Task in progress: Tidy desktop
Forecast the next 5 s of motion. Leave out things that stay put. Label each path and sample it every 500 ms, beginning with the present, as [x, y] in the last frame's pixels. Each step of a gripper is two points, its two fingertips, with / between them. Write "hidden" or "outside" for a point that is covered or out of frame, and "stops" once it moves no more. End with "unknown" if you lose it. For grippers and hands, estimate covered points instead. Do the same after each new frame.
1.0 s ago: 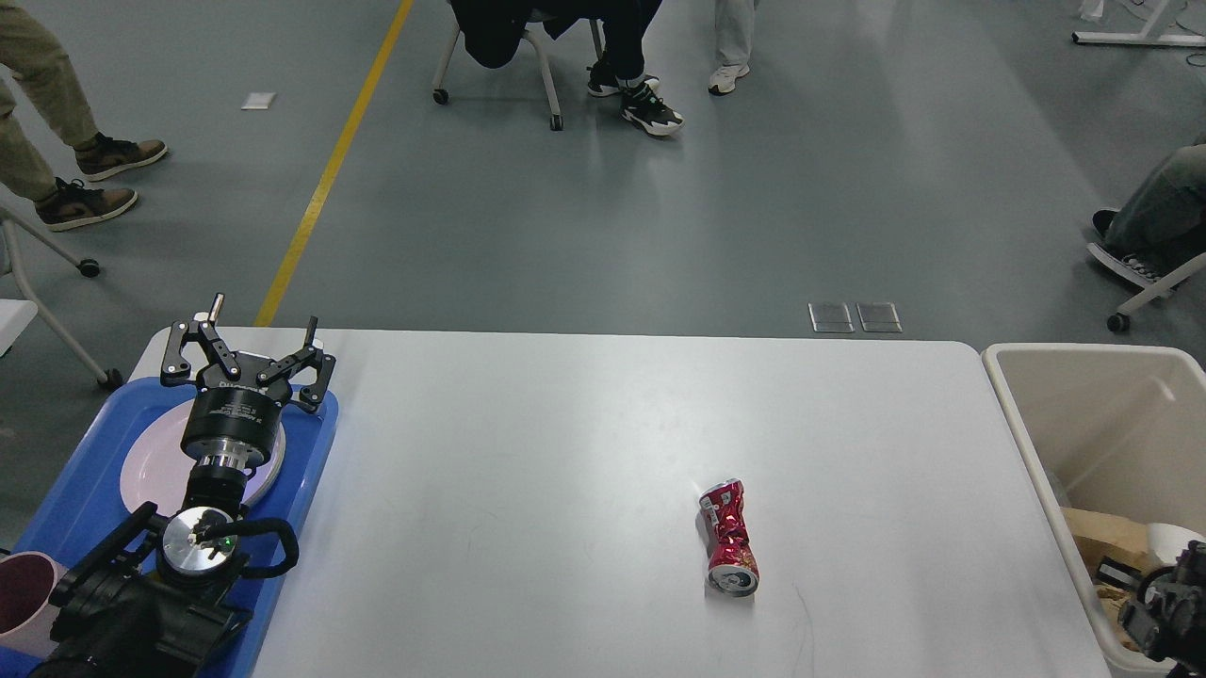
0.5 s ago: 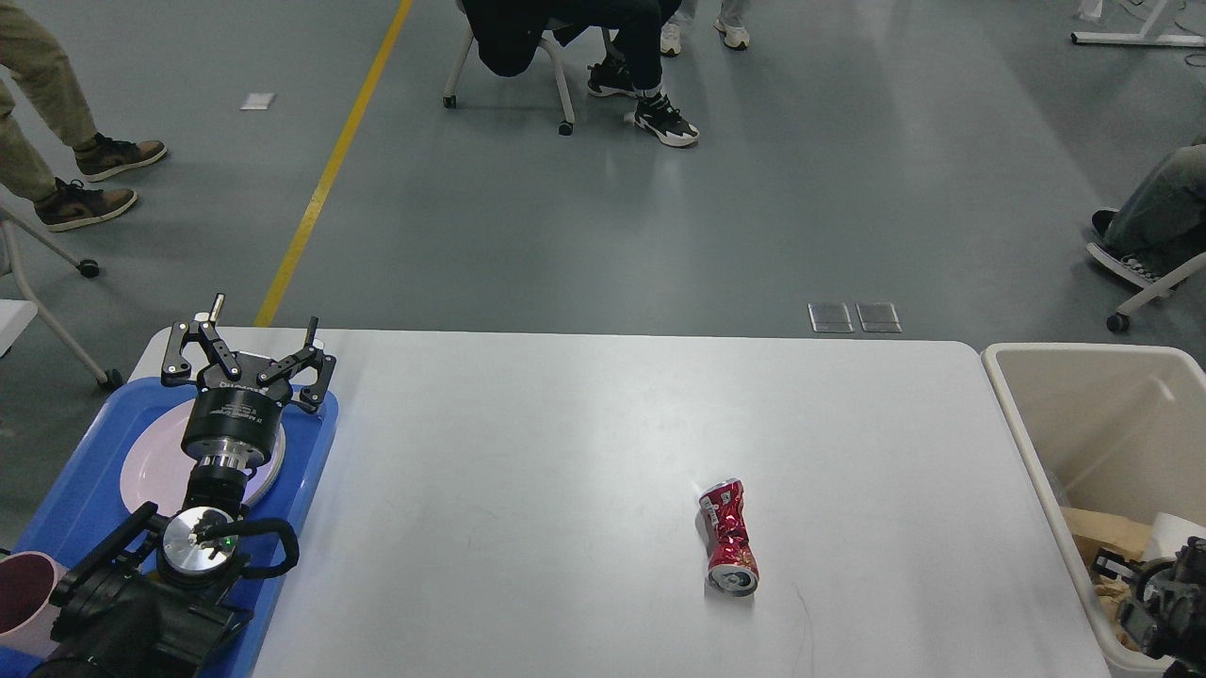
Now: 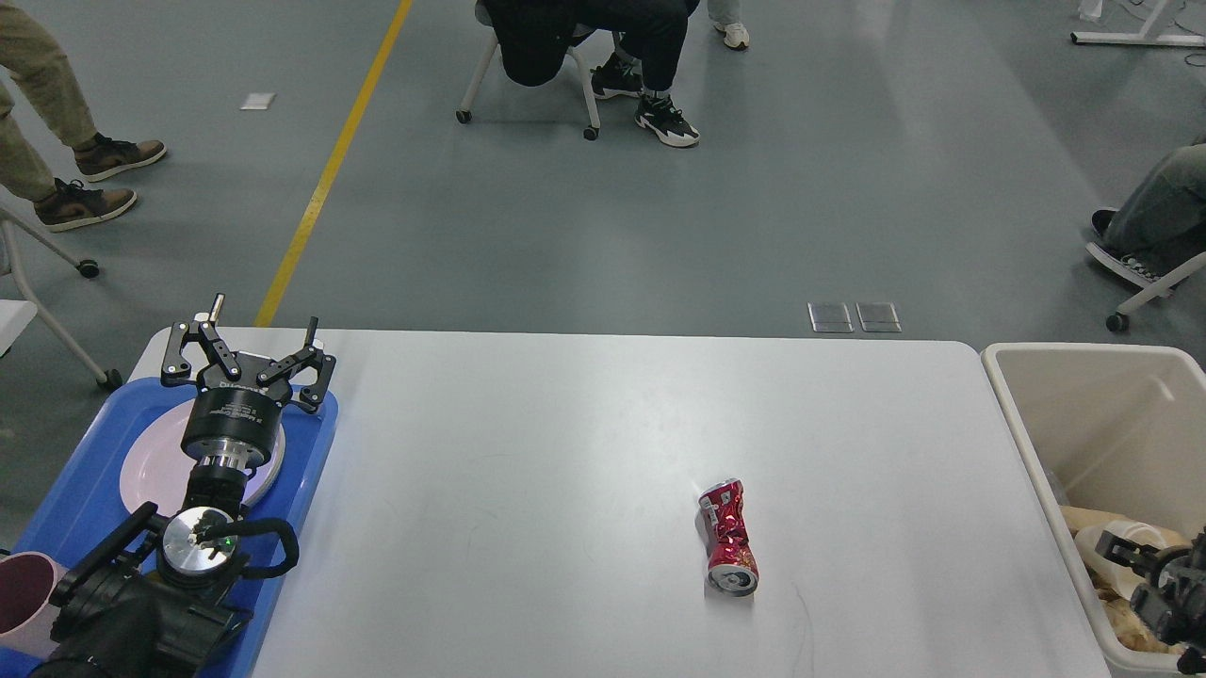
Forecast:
crushed red soda can: [729, 539] [729, 539] [729, 539] [729, 539] [729, 539] [730, 540] [735, 538] [753, 528] [805, 492] [927, 425] [1133, 469]
robot's right gripper: [1134, 558]/outside [1118, 467]/outside [1011, 420]/[1131, 406] [838, 439]/[941, 422] [678, 513]/[754, 496] [728, 537]/[769, 529] [747, 543]/[747, 543] [750, 541]/[750, 541] [808, 500]/[808, 500] [929, 430]/[929, 430] [1144, 475]/[1144, 475]

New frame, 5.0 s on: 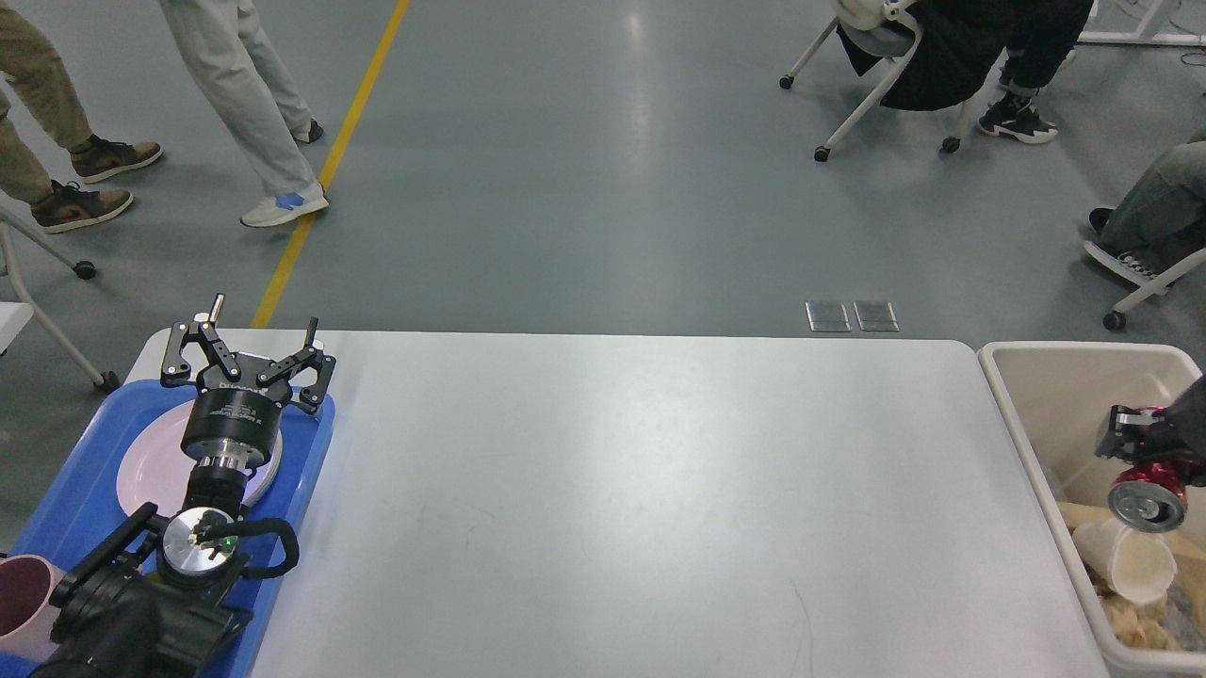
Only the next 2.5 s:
crushed red soda can: [1148, 473] [1154, 540] [1159, 581] [1171, 603] [1183, 625] [1185, 633]
robot's right gripper: [1156, 483]/[1156, 483] [1183, 577]/[1183, 577] [1126, 576]/outside [1148, 555]/outside [1132, 354]/[1134, 425] [1070, 304]/[998, 351]

